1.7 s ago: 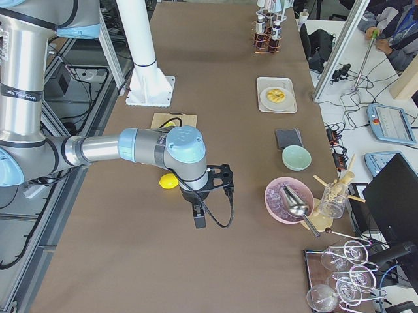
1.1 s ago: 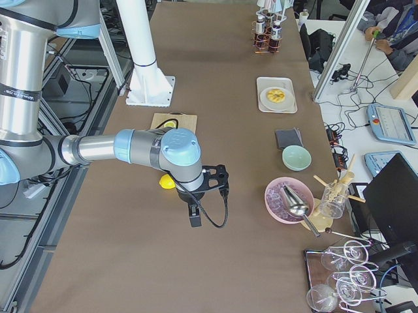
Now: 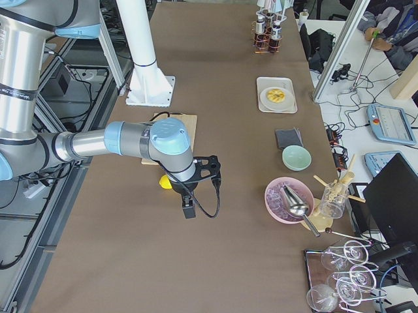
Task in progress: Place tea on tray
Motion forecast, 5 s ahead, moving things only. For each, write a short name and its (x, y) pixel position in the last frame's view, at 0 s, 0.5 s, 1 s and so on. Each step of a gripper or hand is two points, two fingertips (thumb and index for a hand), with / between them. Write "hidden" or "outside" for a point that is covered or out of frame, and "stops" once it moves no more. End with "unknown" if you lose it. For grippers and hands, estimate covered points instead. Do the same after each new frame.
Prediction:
hand on the left: (378, 31)/(375, 37) (378, 31)/(375, 37) (378, 31)/(374, 37) (377, 31)/(374, 37) (377, 31)/(374, 37) (374, 31)/(370, 36) (357, 33)/(353, 34) (341, 34)/(336, 32) (333, 35)/(327, 31) stops
robot's left gripper: outside outside outside (243, 4)/(241, 10) (250, 9)/(249, 16) (253, 9)/(254, 16) (256, 16)/(256, 23) stops
robot's right gripper: (191, 191)/(193, 216) (190, 187)/(192, 211) (192, 182)/(196, 206) (196, 179)/(200, 203) (199, 176)/(203, 200) (200, 176)/(205, 199) stops

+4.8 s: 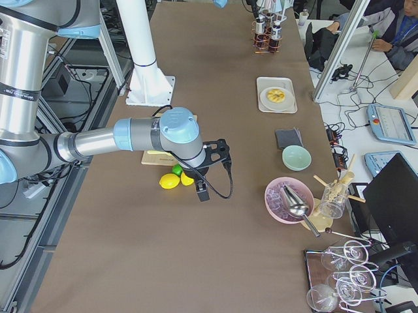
tea bottle with white cap: (260, 32) (261, 28) (262, 24) (262, 17) (262, 15) (252, 30) (235, 57) (228, 66) (222, 72) (216, 78) (215, 79)
hand on the left: (332, 33)/(325, 31) (333, 36)/(326, 35) (333, 39)/(327, 39) (332, 43)/(326, 42) (330, 46)/(324, 45) (325, 43)/(318, 42) (313, 33)/(307, 32) (315, 37)/(308, 36) (319, 42)/(312, 42) (322, 47)/(315, 47) (325, 48)/(318, 49)
robot's left gripper: (258, 17)/(259, 23) (259, 19)/(259, 22) (261, 14)/(262, 16) (263, 1)/(264, 3) outside (256, 13)/(258, 15) (240, 37)/(241, 40) (223, 57)/(224, 60) (216, 64)/(217, 67) (215, 65)/(216, 68) (214, 55)/(217, 62)

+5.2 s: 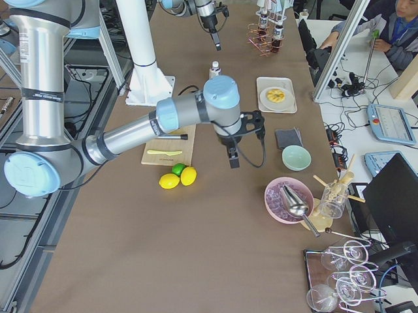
tea bottle with white cap: (215, 79) (215, 79) (215, 79) (215, 79) (215, 79) (215, 79) (217, 77) (222, 74) (247, 68) (271, 62) (273, 64)
hand on the left: (326, 48)/(319, 50) (327, 49)/(319, 50) (327, 50)/(320, 50) (330, 45)/(323, 45) (332, 38)/(327, 39) (336, 39)/(330, 40) (336, 42)/(331, 43) (334, 45)/(328, 47) (340, 53)/(334, 55) (345, 61)/(339, 63) (347, 60)/(341, 63)
robot's left gripper: (216, 48)/(219, 55) (219, 30)/(219, 37) (226, 11)/(223, 18) outside/(229, 6) outside/(230, 5) outside/(230, 5) outside/(231, 5) outside/(231, 5) outside/(231, 5) outside/(230, 4) outside/(229, 2)
robot's right gripper: (224, 154)/(228, 177) (248, 92)/(249, 111) (229, 56)/(226, 71) (216, 47)/(213, 58) (220, 55)/(217, 64) (219, 61)/(217, 69) (218, 64)/(217, 69) (222, 61)/(222, 64) (248, 43)/(248, 47) (277, 46)/(277, 50) (286, 55)/(286, 59)

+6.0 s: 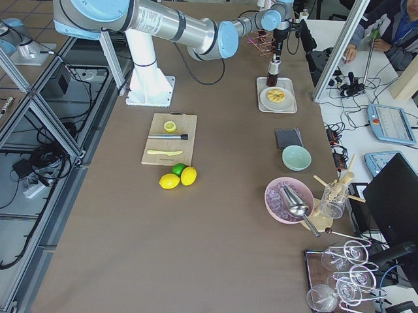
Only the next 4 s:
metal reacher with green handle: (369, 61) (369, 61) (369, 61) (370, 61) (372, 60) (367, 58) (360, 56) (357, 55) (357, 55)
hand on the left: (349, 59)/(345, 62) outside outside outside (376, 31)/(371, 41) (375, 31)/(370, 39) (374, 30)/(368, 37) (373, 30)/(366, 36) (371, 31)/(365, 35)
robot's left gripper: outside/(229, 3) outside/(228, 2) outside outside outside stops
robot's right gripper: (278, 57)/(277, 60) (279, 50)/(279, 59) (283, 45)/(285, 55) (288, 80)/(294, 92) (285, 138)/(296, 156) (258, 192)/(271, 217) (244, 203)/(255, 229) stops

